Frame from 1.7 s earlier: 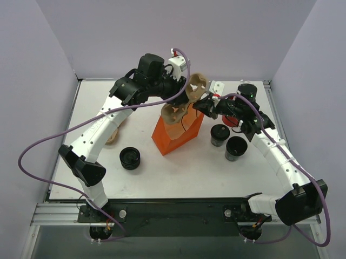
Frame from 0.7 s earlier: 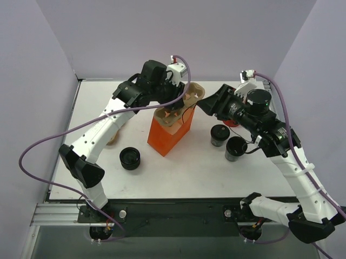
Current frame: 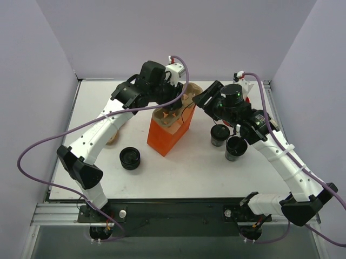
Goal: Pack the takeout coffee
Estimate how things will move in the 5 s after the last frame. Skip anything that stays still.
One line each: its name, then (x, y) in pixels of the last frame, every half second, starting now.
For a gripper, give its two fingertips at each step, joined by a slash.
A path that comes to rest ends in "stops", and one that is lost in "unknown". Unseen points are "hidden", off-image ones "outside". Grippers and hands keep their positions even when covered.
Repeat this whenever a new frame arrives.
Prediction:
orange paper bag: (170, 128) (169, 128) (168, 128) (168, 128) (168, 128) (167, 127) (167, 127) (165, 125) (165, 125) (163, 126) (160, 128)
brown cardboard cup carrier: (177, 105) (175, 104) (173, 103) (174, 101) (177, 99) (176, 100) (172, 104) (169, 107) (167, 108) (164, 110) (161, 112)
robot's left gripper: (176, 101)/(182, 105) (174, 101)/(180, 104) (170, 100)/(177, 103) (171, 96)/(178, 99) (175, 96)/(182, 98) (175, 94)/(182, 97) (169, 100)/(177, 103) (166, 105)/(174, 107) (166, 106)/(173, 108) (162, 106)/(170, 109) (157, 113)/(165, 115)
robot's right gripper: (194, 99)/(201, 106) (195, 102)/(196, 103) (195, 102)/(195, 102) (195, 102)/(195, 102) (195, 102)/(195, 102) (196, 103)/(196, 103) (196, 103)/(196, 103) (196, 103)/(196, 103) (192, 102)/(192, 102) stops

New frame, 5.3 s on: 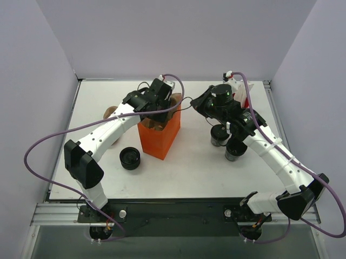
orange paper bag: (159, 128) (158, 129) (157, 130) (157, 130) (157, 128) (162, 128) (157, 126) (157, 124) (157, 122) (164, 121) (167, 121)
brown cardboard cup carrier: (161, 113) (159, 119) (159, 121) (159, 122) (159, 127) hidden hidden hidden hidden hidden hidden
robot's left gripper: (157, 117)/(164, 119) (155, 122)/(162, 124) (154, 124)/(162, 126) (155, 113)/(166, 116) (159, 125)/(165, 126) (163, 104)/(173, 105) (160, 107)/(170, 108) (154, 104)/(167, 104) (128, 105)/(144, 103) (118, 109)/(133, 107) (132, 110)/(145, 108)
robot's right gripper: (192, 103)/(192, 103) (191, 103)/(191, 103) (188, 104)/(188, 104) (188, 106)/(188, 106) (188, 107)/(188, 107) (188, 106)/(190, 107) (191, 96)/(199, 97) (177, 83)/(185, 83) (173, 99)/(174, 99) (187, 101)/(187, 101) (192, 102)/(192, 102)

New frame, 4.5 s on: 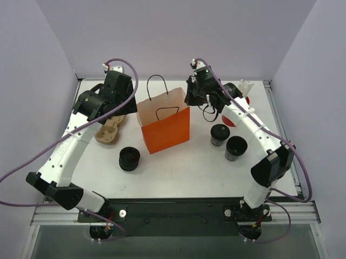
orange paper bag: (164, 121) (167, 121) (170, 120) (172, 121) (172, 131) (169, 133) (166, 131) (162, 136) (164, 135) stops
brown cardboard cup carrier: hidden hidden hidden (174, 129) (173, 132) hidden hidden (163, 142) stops
robot's left gripper: (117, 110)/(133, 107) (131, 109)/(145, 107) (141, 112)/(145, 111) (150, 105)/(150, 105) (150, 112)/(150, 112) (145, 110)/(145, 110) (148, 113)/(148, 113) (144, 114)/(148, 113) (135, 108)/(145, 107) (139, 113)/(145, 113) (145, 113)/(145, 113)
robot's right gripper: (186, 101)/(186, 101) (192, 102)/(192, 102) (193, 104)/(193, 104) (190, 96)/(202, 97) (209, 101)/(221, 103) (202, 104)/(213, 106) (192, 111)/(202, 113) (211, 101)/(222, 104) (213, 103)/(225, 106) (216, 105)/(231, 108) (217, 122)/(233, 121)

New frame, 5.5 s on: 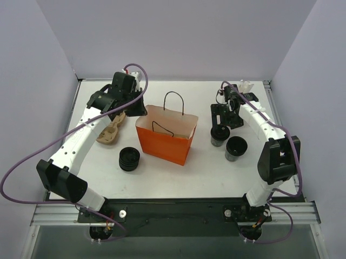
orange paper bag: (167, 134) (167, 134) (167, 134) (167, 134) (167, 134) (167, 134) (167, 134) (167, 133) (165, 132) (167, 130) (169, 126)
brown cardboard cup carrier: (166, 144) (166, 144) (167, 144) (167, 144) (167, 144) (167, 144) (167, 144) hidden hidden hidden (171, 132)
dark coffee cup with black lid: (220, 135) (220, 135) (220, 135) (221, 135) (221, 135) (222, 135) (222, 135) (221, 124) (215, 100) (202, 96) (187, 101)
robot's left gripper: (146, 113)/(146, 113) (146, 113)/(146, 113) (147, 113)/(147, 113) (147, 113)/(147, 113) (147, 113)/(147, 113) (147, 113)/(147, 113) (147, 113)/(147, 113) (142, 109)/(147, 108) (138, 109)/(144, 109) (145, 110)/(145, 110) (154, 96)/(154, 96)
robot's right gripper: (215, 128)/(230, 128) (213, 130)/(228, 129) (213, 128)/(229, 128) (214, 127)/(230, 126) (215, 130)/(231, 130) (216, 130)/(231, 130) (216, 131)/(231, 131) (217, 122)/(230, 121) (210, 96)/(225, 95) (208, 89)/(224, 85) (190, 104)/(202, 92)

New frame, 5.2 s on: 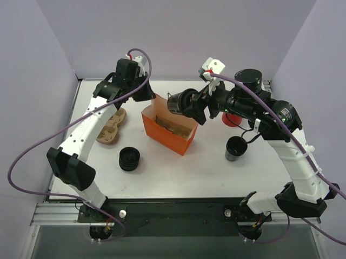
orange paper bag: (170, 124) (170, 124) (169, 124) (169, 129) (169, 130) (170, 130) (176, 130) (180, 129) stops
brown cardboard cup carrier: (171, 132) (171, 131) (172, 130) (174, 133) (174, 133) (176, 133) (178, 130) (181, 128) (181, 128) (182, 127) hidden
dark coffee cup with black lid: (182, 103) (177, 110) (177, 122) (178, 131) (180, 133) (181, 135) hidden hidden hidden hidden hidden
robot's left gripper: (155, 96)/(155, 96) (155, 98)/(155, 98) (156, 94)/(156, 94) (147, 107)/(155, 107) (142, 116)/(150, 116) (149, 117)/(149, 117) (158, 121)/(158, 121) (159, 121)/(159, 121) (159, 124)/(159, 124) stops
robot's right gripper: (185, 110)/(196, 96) (172, 115)/(181, 99) (176, 127)/(183, 112) (177, 135)/(183, 121) (176, 136)/(182, 121) (181, 140)/(186, 125) (183, 134)/(186, 120) (192, 132)/(194, 118) (189, 134)/(190, 121) (189, 131)/(191, 118) (184, 136)/(186, 121)

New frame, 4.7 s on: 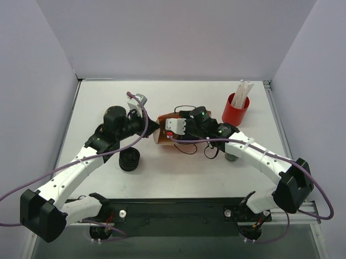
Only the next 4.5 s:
robot's right gripper: (186, 132)/(188, 118) (182, 138)/(183, 124) (182, 134)/(183, 121) (187, 137)/(188, 123) (186, 134)/(187, 121) (189, 133)/(190, 119) (193, 134)/(194, 121) (194, 135)/(194, 122) (194, 133)/(194, 121) (193, 131)/(194, 119)

